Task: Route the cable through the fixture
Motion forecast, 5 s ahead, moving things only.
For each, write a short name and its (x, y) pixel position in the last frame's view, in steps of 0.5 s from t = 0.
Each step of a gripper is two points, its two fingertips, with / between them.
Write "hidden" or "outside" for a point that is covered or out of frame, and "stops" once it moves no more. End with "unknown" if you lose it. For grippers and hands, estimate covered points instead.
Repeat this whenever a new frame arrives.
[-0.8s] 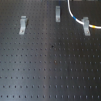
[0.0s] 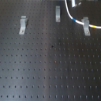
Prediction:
white cable with colored bands: (76, 21) (75, 21) (70, 17) (70, 17) (70, 17) (70, 18) (71, 18) (71, 19) (71, 20) (71, 21) (72, 21)

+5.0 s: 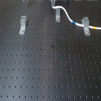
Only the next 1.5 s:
robot gripper: (52, 8)/(54, 7) (52, 8)/(54, 7) (51, 9)/(53, 8) (50, 10)/(52, 9)

